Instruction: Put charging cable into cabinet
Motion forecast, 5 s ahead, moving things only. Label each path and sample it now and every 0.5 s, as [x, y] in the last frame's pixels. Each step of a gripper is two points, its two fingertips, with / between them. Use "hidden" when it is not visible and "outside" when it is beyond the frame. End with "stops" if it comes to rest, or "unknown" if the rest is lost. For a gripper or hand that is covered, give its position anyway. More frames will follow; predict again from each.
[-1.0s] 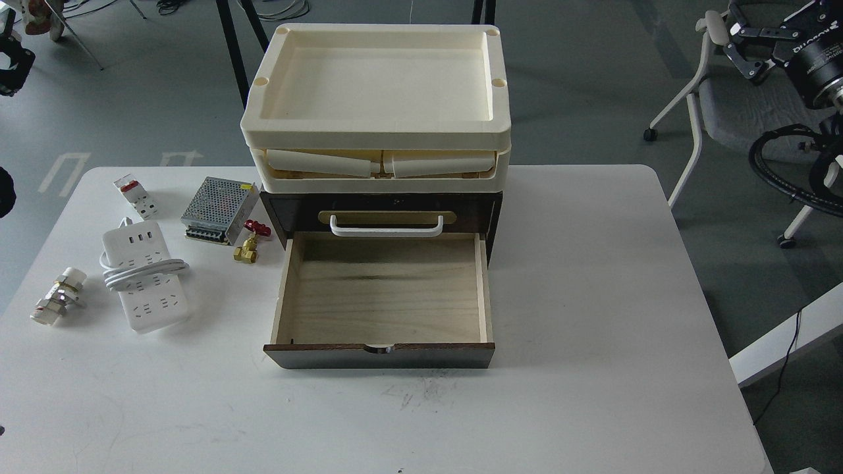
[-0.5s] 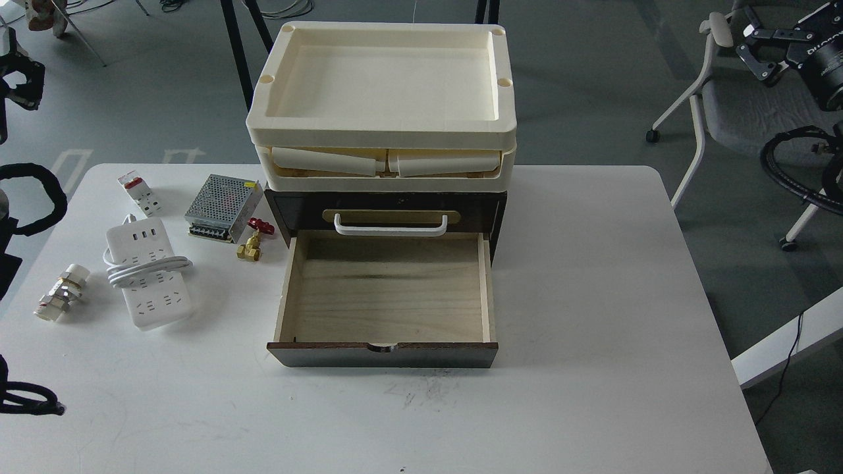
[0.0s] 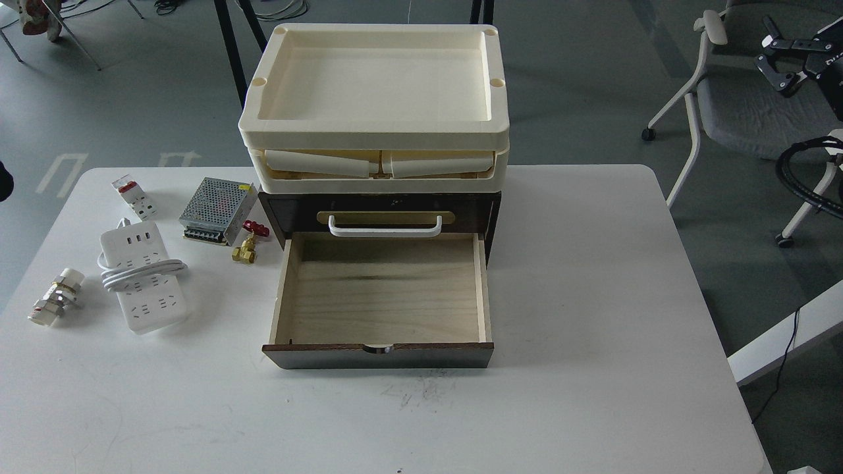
white power strip with coiled cable: [145, 274] [145, 274] [145, 274] [145, 274] [145, 274] [145, 274] [145, 273] [145, 273] [137, 261] [133, 257] [259, 220]
robot's left gripper: outside outside [163, 62]/[120, 52] [137, 284]/[93, 249] [171, 272]/[128, 244] [182, 268]/[141, 245] [166, 270]/[132, 249] [155, 263]/[154, 263] [136, 237]/[136, 237] [128, 224]/[128, 224] [248, 186]/[248, 186]
robot's right gripper: outside/[774, 16] outside/[769, 49] outside/[774, 62] outside/[773, 82] outside/[776, 86] outside/[775, 91] outside/[775, 95] outside/[775, 100] outside/[775, 101] outside/[783, 101] outside/[788, 105]

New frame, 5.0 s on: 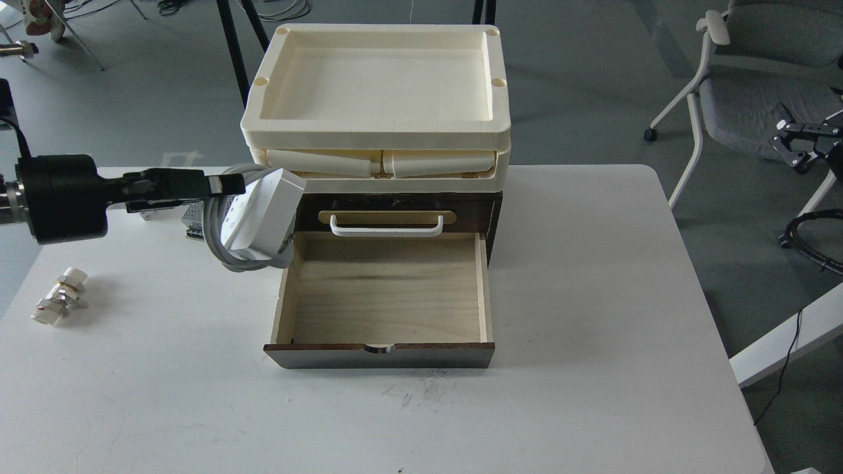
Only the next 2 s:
white power strip with coiled cable: [257, 219] [357, 264] [353, 265] [361, 278] [406, 301]
robot's left gripper: [244, 185]/[244, 185] [342, 235]/[342, 235] [334, 240]/[334, 240] [341, 254]/[340, 255] [370, 252]/[355, 280]
robot's right gripper: outside/[788, 105] outside/[791, 112] outside/[791, 113] outside/[791, 117] outside/[791, 122]

